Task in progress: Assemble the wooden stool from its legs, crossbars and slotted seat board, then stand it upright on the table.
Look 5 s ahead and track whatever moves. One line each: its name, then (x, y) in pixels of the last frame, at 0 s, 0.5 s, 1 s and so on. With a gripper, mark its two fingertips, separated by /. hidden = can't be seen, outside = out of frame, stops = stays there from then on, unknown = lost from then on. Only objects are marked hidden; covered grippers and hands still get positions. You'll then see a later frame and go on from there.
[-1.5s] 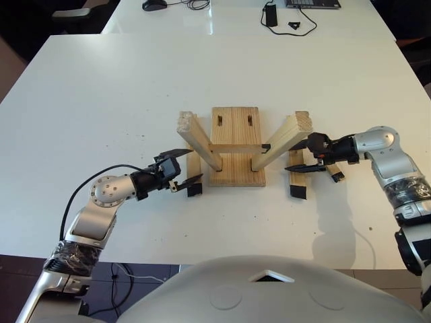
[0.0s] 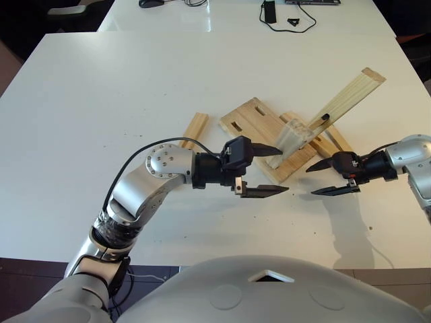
wooden stool seat with two legs and crossbar: (286, 132) (281, 135) (276, 138) (271, 141) (271, 141) (271, 141) (269, 151) (267, 164) (267, 164) (270, 173) (260, 156)
left gripper: (282, 153)/(289, 188) (251, 152)/(257, 184) (219, 152)/(225, 180) (188, 151)/(193, 176) (199, 139)/(207, 164) (200, 137)/(208, 162) (204, 134)/(211, 160) (209, 130)/(216, 157) (219, 96)/(229, 120) (221, 105)/(227, 129) (194, 126)/(199, 151)
right gripper: (306, 171)/(311, 192) (295, 177)/(301, 199) (283, 182)/(290, 205) (272, 188)/(279, 211) (264, 179)/(267, 204) (264, 166)/(252, 192) (272, 172)/(265, 204) (283, 184)/(286, 223) (286, 214)/(300, 247) (273, 242)/(291, 267) (270, 209)/(276, 233)

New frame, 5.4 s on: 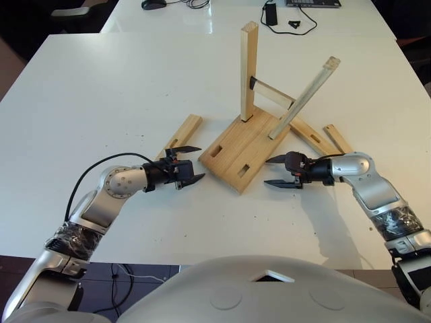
wooden stool seat with two legs and crossbar: (261, 121) (259, 117) (252, 123) (245, 129) stops
slotted wooden leg: (172, 150) (172, 150) (172, 150) (172, 150) (172, 150) (179, 152) (187, 155) stops
short wooden crossbar: (341, 143) (343, 144) (343, 144) (343, 144) (343, 144) (343, 144) (344, 143) (316, 100) (289, 56) (251, 59) (247, 78)
left gripper: (201, 149)/(205, 174) (208, 127)/(217, 155) (210, 133)/(217, 159) (213, 139)/(218, 164) (158, 128)/(176, 153) (162, 141)/(179, 164) (166, 155)/(182, 176) (203, 101)/(221, 128) (240, 47)/(260, 80) (267, 45)/(284, 82) (262, 65)/(273, 90)
right gripper: (265, 161)/(264, 182) (282, 143)/(279, 163) (278, 136)/(274, 155) (273, 128)/(270, 147) (344, 117)/(332, 135) (349, 131)/(338, 144) (354, 145)/(345, 153) (327, 106)/(322, 120) (300, 66)/(298, 87) (275, 77)/(273, 102) (268, 93)/(264, 121)

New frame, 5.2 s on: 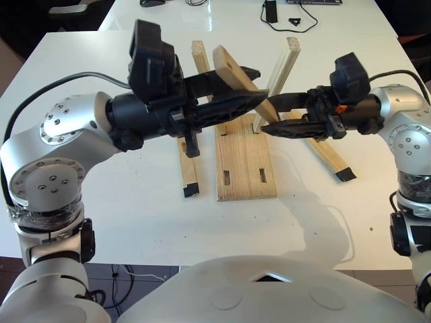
slotted wooden leg: (187, 155) (187, 155) (187, 160) (187, 168) (188, 175) (190, 177) (191, 179) (192, 181) stops
short wooden crossbar: (246, 85) (191, 117) (171, 136) (174, 148) (177, 157) (181, 159) (185, 160) (187, 162) stops
left gripper: (260, 73)/(269, 93) (198, 107)/(205, 121) (176, 128)/(180, 140) (180, 140)/(183, 153) (184, 150)/(185, 164) (188, 151)/(190, 164) (193, 152)/(195, 164) (195, 154)/(199, 168) (191, 152)/(198, 170) (181, 90)/(195, 112) (192, 81)/(207, 100)
right gripper: (265, 100)/(261, 129) (278, 111)/(276, 133) (282, 117)/(281, 136) (281, 119)/(280, 137) (280, 121)/(279, 139) stops

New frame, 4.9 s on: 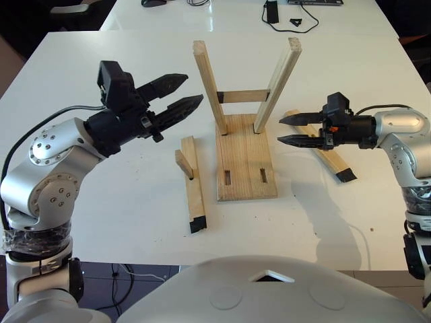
slotted wooden leg: (193, 184) (193, 184) (193, 184) (193, 184) (178, 180) (178, 180) (178, 180) (171, 167) (166, 107) (201, 48) (269, 58)
short wooden crossbar: (185, 164) (185, 164) (185, 164) (183, 166) (176, 162) (172, 161) (172, 161) (162, 147) (123, 80) (107, 19) (163, 38)
left gripper: (188, 76)/(203, 96) (207, 99)/(221, 116) (207, 95)/(223, 118) (223, 203)/(232, 221) (186, 199)/(193, 217) (158, 179)/(173, 191) (161, 177)/(182, 187) (158, 167)/(175, 176) (146, 114)/(167, 129) (166, 64)/(192, 91) (221, 80)/(243, 111)
right gripper: (279, 121)/(277, 139) (277, 122)/(276, 139) (277, 124)/(276, 141) (280, 122)/(278, 139) (279, 125)/(277, 142) (287, 128)/(284, 145) (288, 129)/(285, 145) (289, 128)/(286, 145) (292, 106)/(290, 125) (287, 69)/(291, 95) (267, 55)/(279, 90)

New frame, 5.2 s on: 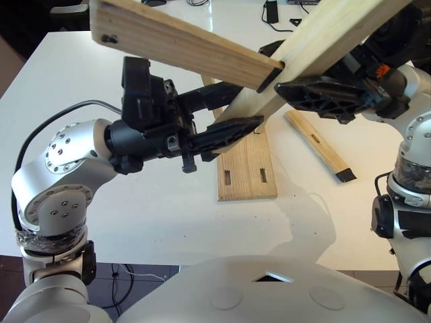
wooden stool seat with two legs and crossbar: (245, 129) (245, 129) (245, 129) (241, 128) (235, 126) (229, 124) (234, 132) (240, 140) (233, 141) (230, 140) (233, 134)
slotted wooden leg: (296, 62) (298, 91) (300, 120) (295, 133) (285, 136) (275, 138) (282, 158) (289, 178) (297, 165) (302, 156) (300, 150)
slotted wooden leg: (319, 145) (319, 145) (319, 145) (319, 145) (318, 145) (317, 145) (318, 145) (319, 145) (319, 145) (320, 141) (322, 131)
short wooden crossbar: (185, 45) (211, 85) (237, 126) (245, 143) (240, 145) (234, 147) (237, 163) (240, 179) (249, 178) (255, 175) (255, 167)
left gripper: (244, 86)/(264, 119) (226, 119)/(242, 147) (208, 151)/(219, 175) (201, 165)/(209, 186) (200, 166)/(208, 187) (199, 167)/(207, 188) (203, 167)/(211, 189) (207, 168)/(215, 189) (219, 176)/(229, 199) (225, 178)/(237, 201) (225, 170)/(237, 191)
right gripper: (259, 50)/(274, 87) (266, 84)/(277, 114) (274, 118)/(279, 141) (273, 133)/(276, 152) (265, 135)/(269, 153) (258, 137)/(263, 155) (262, 153)/(268, 174) (266, 169)/(273, 193) (319, 157)/(315, 178) (349, 147)/(339, 164) (347, 139)/(335, 152)

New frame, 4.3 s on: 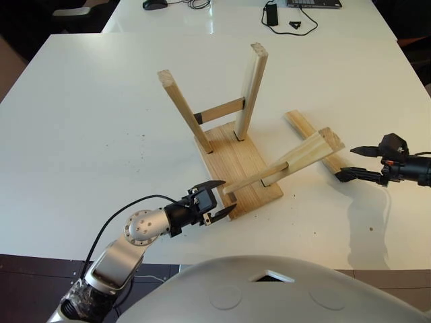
wooden stool seat with two legs and crossbar: (229, 142) (232, 136) (235, 130) (238, 126) stops
slotted wooden leg: (302, 158) (301, 153) (299, 147) (298, 143) stops
slotted wooden leg: (319, 145) (321, 135) (324, 125) (327, 109) (354, 55) (363, 22) (303, 42) (281, 54) (266, 26) (235, 76) (203, 125)
short wooden crossbar: (255, 178) (255, 170) (255, 162) (255, 156) stops
left gripper: (226, 182)/(237, 205) (225, 173)/(237, 195) (225, 164)/(237, 185) (224, 155)/(236, 174) (202, 118)/(219, 139) (194, 53)/(228, 69) (246, 0)/(306, 0) (259, 0)/(325, 0) (202, 0)/(259, 0) (202, 53)/(242, 61) (203, 106)/(224, 123)
right gripper: (350, 150)/(340, 169) (348, 142)/(337, 157) (345, 134)/(333, 145) (345, 121)/(332, 128) (369, 68)/(351, 74) (381, 30)/(361, 46) (339, 58)/(329, 98) (329, 72)/(323, 116) (328, 55)/(321, 102) (334, 55)/(328, 91) (341, 56)/(336, 80)

